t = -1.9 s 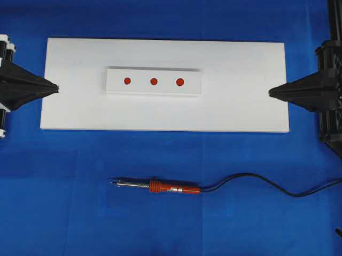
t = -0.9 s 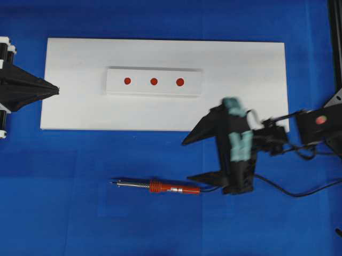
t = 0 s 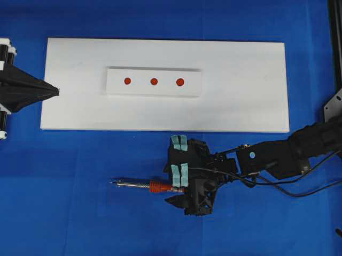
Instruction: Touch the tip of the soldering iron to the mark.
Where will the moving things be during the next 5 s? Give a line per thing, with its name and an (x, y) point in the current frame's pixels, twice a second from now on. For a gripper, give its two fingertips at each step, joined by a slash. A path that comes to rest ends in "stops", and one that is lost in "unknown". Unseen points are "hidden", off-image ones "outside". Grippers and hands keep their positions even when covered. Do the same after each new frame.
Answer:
red soldering iron: (159, 187) (158, 185) (158, 183) (163, 178) (168, 169) (168, 158) (171, 100) (174, 64) (182, 64) (196, 67) (199, 68)
robot's right gripper: (165, 204)/(167, 171) (164, 195)/(165, 181) (164, 190)/(165, 186) (167, 183)/(168, 179) (172, 174)/(172, 169) (172, 164)/(172, 159) (175, 103)/(175, 98) (178, 67)/(179, 62) (181, 67)/(182, 62) (204, 71)/(205, 67) (201, 71)/(202, 66)

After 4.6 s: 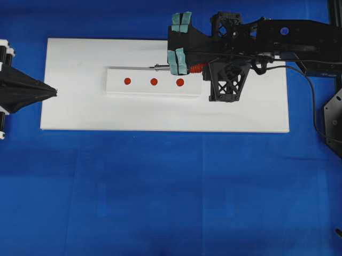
red soldering iron: (200, 68) (199, 68) (198, 70) (196, 71) (183, 76) (175, 78) (173, 79) (172, 79) (171, 79) (172, 77) (173, 67)
robot's right gripper: (203, 71)/(204, 66) (201, 72)/(202, 67) (201, 73)/(201, 68) (201, 73)/(201, 69) (188, 79)/(189, 74) (177, 82)/(178, 78) (176, 83)/(177, 79) (176, 83)/(177, 79) (176, 83)/(177, 79) (178, 82)/(178, 78) (180, 68)/(181, 63)

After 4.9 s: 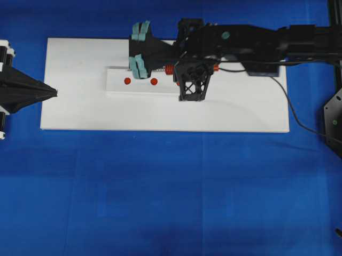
red soldering iron: (173, 69) (177, 58) (192, 61) (208, 65) (214, 67) (208, 71) (203, 75) (200, 77) (198, 79) stops
robot's right gripper: (179, 73)/(180, 69) (183, 60)/(184, 55) (200, 64)/(201, 59) (221, 69)/(222, 65) (221, 69)/(221, 64) (217, 73)/(217, 68) (206, 80)/(206, 76) stops

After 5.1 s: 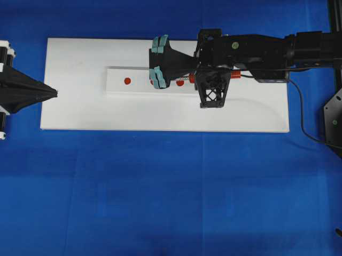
red soldering iron: (196, 78) (198, 54) (211, 56) (232, 61) (236, 62) (235, 64) (227, 75) (226, 81) stops
robot's right gripper: (204, 81)/(204, 77) (206, 56)/(207, 51) (213, 56)/(214, 51) (243, 63)/(243, 58) (244, 64)/(244, 58) (243, 66)/(243, 61) (236, 77)/(236, 72) (234, 84)/(234, 80) stops

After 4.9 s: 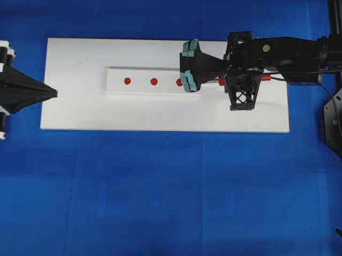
red soldering iron: (226, 81) (226, 81) (228, 70) (230, 77) (232, 120) (235, 160) (219, 167) (178, 165) (159, 167) (156, 175) (153, 179)
robot's right gripper: (234, 83)/(235, 79) (234, 83)/(235, 79) (236, 70)/(237, 65) (238, 75)/(239, 70) (237, 124)/(238, 119) (245, 172)/(246, 167) (220, 166)/(221, 160) (171, 165)/(171, 160) (165, 169)/(165, 164) (162, 180)/(163, 175) (157, 186)/(158, 181)

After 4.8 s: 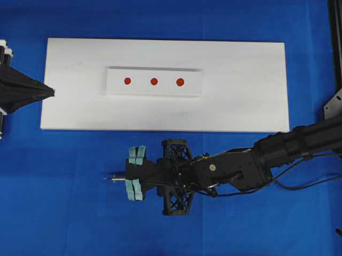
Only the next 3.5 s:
robot's right gripper: (159, 185)/(159, 181) (157, 187)/(158, 180) (157, 202)/(161, 169) (167, 182)/(171, 144) (169, 156)/(175, 118) (163, 115)/(171, 78) (213, 109)/(219, 69) (278, 109)/(281, 67)

